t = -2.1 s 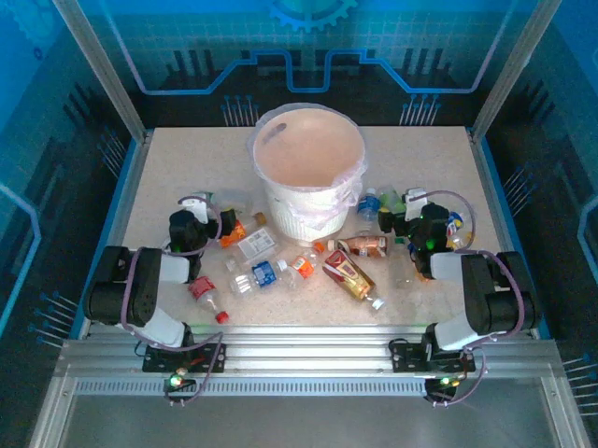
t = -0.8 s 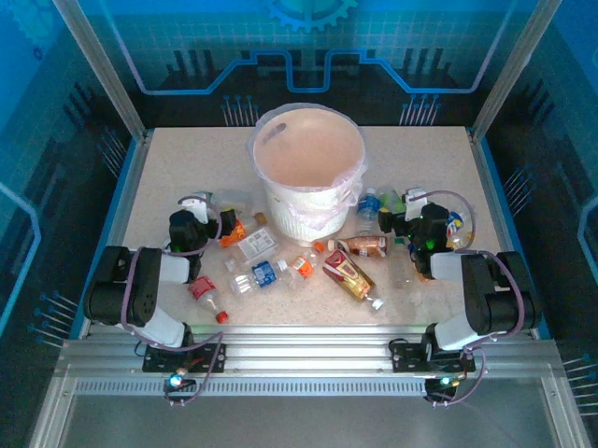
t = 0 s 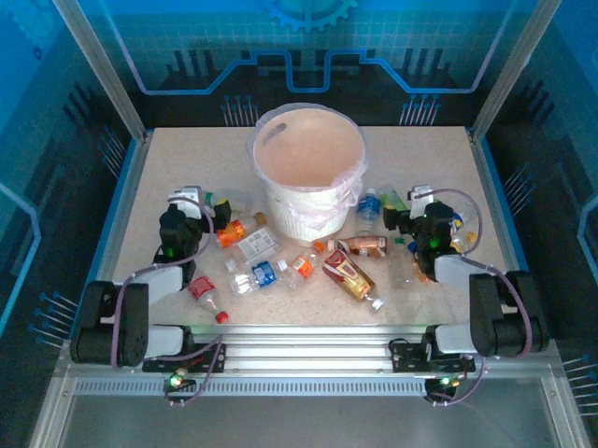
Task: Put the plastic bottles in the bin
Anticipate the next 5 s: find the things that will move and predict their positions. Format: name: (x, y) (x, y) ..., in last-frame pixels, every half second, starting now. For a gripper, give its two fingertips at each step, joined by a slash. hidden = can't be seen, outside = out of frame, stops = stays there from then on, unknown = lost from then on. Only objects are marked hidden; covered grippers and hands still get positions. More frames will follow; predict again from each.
clear bottle with white cap: (183, 235) (183, 235) (183, 235) (183, 235) (179, 233) (167, 225) (160, 219) hidden (204, 107) (273, 100) (328, 118)
robot's left gripper: (191, 199)/(222, 199) (175, 176)/(210, 174) (166, 195)/(200, 199) (168, 217)/(201, 223) (168, 224)/(199, 229) (162, 227)/(179, 228) (148, 207)/(161, 209) (153, 141)/(168, 143) (191, 98)/(206, 98) (282, 95)/(294, 98) (328, 120)/(339, 125)
robot's right gripper: (390, 206)/(422, 202) (419, 197)/(456, 201) (429, 203)/(466, 211) (430, 204)/(468, 213) (431, 203)/(470, 211) (428, 198)/(466, 206) (425, 199)/(464, 206) stops

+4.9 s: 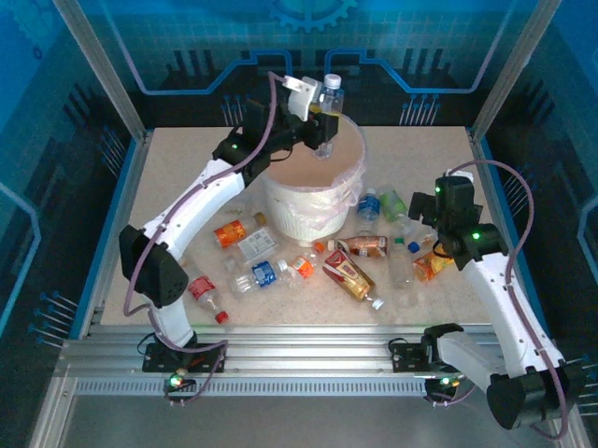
clear bottle with white cap: (328, 116) (326, 129) (325, 142) (323, 155) hidden hidden hidden hidden hidden hidden hidden
robot's left gripper: (326, 112)/(337, 118) (323, 144)/(334, 150) (317, 156)/(327, 162) (311, 165)/(321, 172) (307, 171)/(318, 181) (304, 163)/(322, 178) (301, 135)/(323, 151) (258, 121)/(293, 137) (166, 206)/(203, 191) (164, 271)/(194, 247) (176, 286)/(198, 259)
robot's right gripper: (423, 200)/(461, 209) (424, 201)/(463, 210) (424, 205)/(463, 213) (425, 207)/(463, 215) (425, 210)/(463, 219) (425, 213)/(463, 222) (426, 211)/(464, 220) (427, 208)/(465, 217) (426, 204)/(464, 213) (422, 204)/(460, 213) (421, 204)/(459, 213)

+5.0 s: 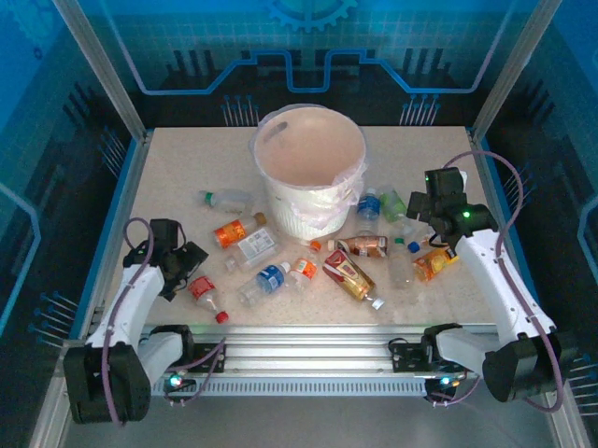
red-label bottle with red cap: (198, 284) (198, 284) (195, 278) (190, 243) (186, 182) (234, 116) (284, 98) (300, 115) (301, 138) (302, 161) (307, 172)
robot's left gripper: (175, 286)/(198, 260) (178, 282)/(198, 257) (179, 281)/(189, 268) (158, 244)/(169, 233) (142, 174)/(154, 164) (222, 83)/(238, 83) (280, 52)/(295, 58) (312, 98)/(323, 107) (312, 128)/(322, 137) (314, 144)/(324, 154) (309, 139)/(325, 156)

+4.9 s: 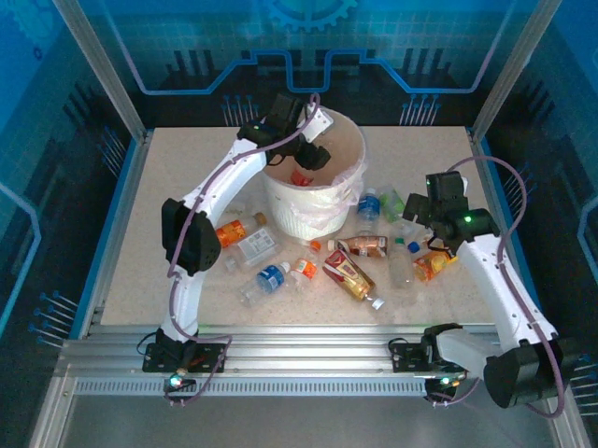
orange-label bottle with yellow cap: (440, 259) (440, 259) (440, 259) (440, 259) (443, 261) (448, 262) (457, 247) (446, 192) (383, 121) (316, 108) (308, 138)
robot's left gripper: (309, 141)/(325, 157) (312, 126)/(332, 146) (280, 98)/(314, 124) (241, 133)/(281, 145) (227, 131)/(268, 138) (224, 131)/(265, 137) (220, 137)/(260, 140) (216, 143)/(255, 144) (206, 153)/(245, 151) (199, 158)/(238, 155) (195, 160)/(234, 156)
robot's right gripper: (416, 207)/(453, 219) (424, 212)/(460, 226) (442, 246)/(473, 268) (440, 243)/(465, 265) (438, 252)/(457, 271) (441, 256)/(451, 267) (457, 241)/(467, 251) (445, 194)/(460, 200) (369, 116)/(385, 114) (304, 120)/(317, 115) (299, 148)/(310, 142)

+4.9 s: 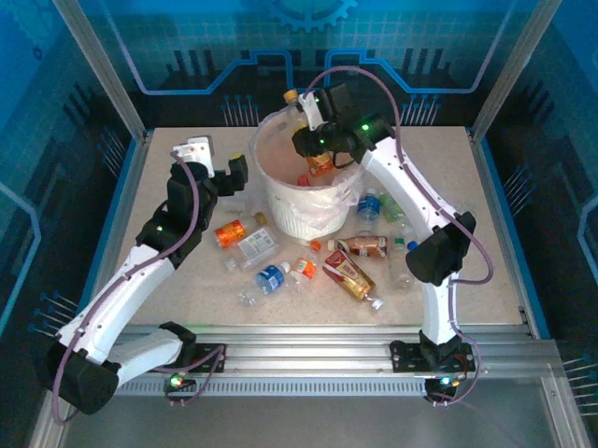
orange-label bottle with yellow cap: (308, 134) (308, 154) (308, 162) (310, 168) (312, 178) (314, 186) stops
clear bottle with green neck band: (227, 200) (227, 200) (227, 200) (227, 200) (227, 200) (227, 200) (227, 200) (227, 200) (227, 200) (227, 198) (220, 181)
robot's left gripper: (196, 159)/(235, 156) (194, 160)/(233, 157) (192, 161)/(231, 156) (190, 161)/(229, 156) (185, 168)/(222, 159) (178, 183)/(208, 165) (193, 201)/(212, 176) (206, 207)/(218, 180) (205, 205)/(211, 181) (208, 199)/(211, 185) (204, 178)/(207, 169)
robot's right gripper: (298, 143)/(310, 138) (299, 162)/(312, 156) (302, 172)/(316, 164) (301, 176)/(322, 164) (296, 164)/(325, 148) (306, 133)/(340, 116) (355, 142)/(394, 132) (365, 161)/(402, 156) (363, 163)/(400, 159) (364, 164)/(401, 162) (370, 170)/(407, 168)

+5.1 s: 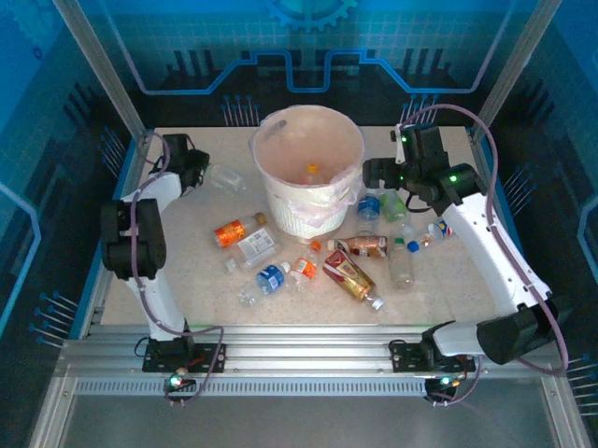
orange-label bottle with yellow cap: (314, 186) (314, 186) (314, 186) (314, 186) (314, 186) (313, 186) (308, 186) (302, 186) (298, 184) stops
clear bottle with green neck band: (219, 176) (199, 130) (221, 96) (267, 94) (305, 116) (308, 139) (308, 154) (305, 160) (301, 177) (299, 189) (299, 189)
robot's left gripper: (199, 169)/(203, 160) (162, 107)/(169, 97) (191, 58)/(203, 53) (250, 51)/(263, 51) (300, 80)/(312, 84) (314, 111)/(325, 115) (316, 122)/(327, 127) (315, 131)/(325, 135) (306, 131)/(327, 138) (301, 113)/(332, 124) (271, 73)/(309, 84)
robot's right gripper: (371, 170)/(409, 168) (385, 176)/(424, 176) (393, 180)/(432, 182) (395, 180)/(435, 184) (399, 184)/(438, 191) (400, 189)/(439, 197) stops

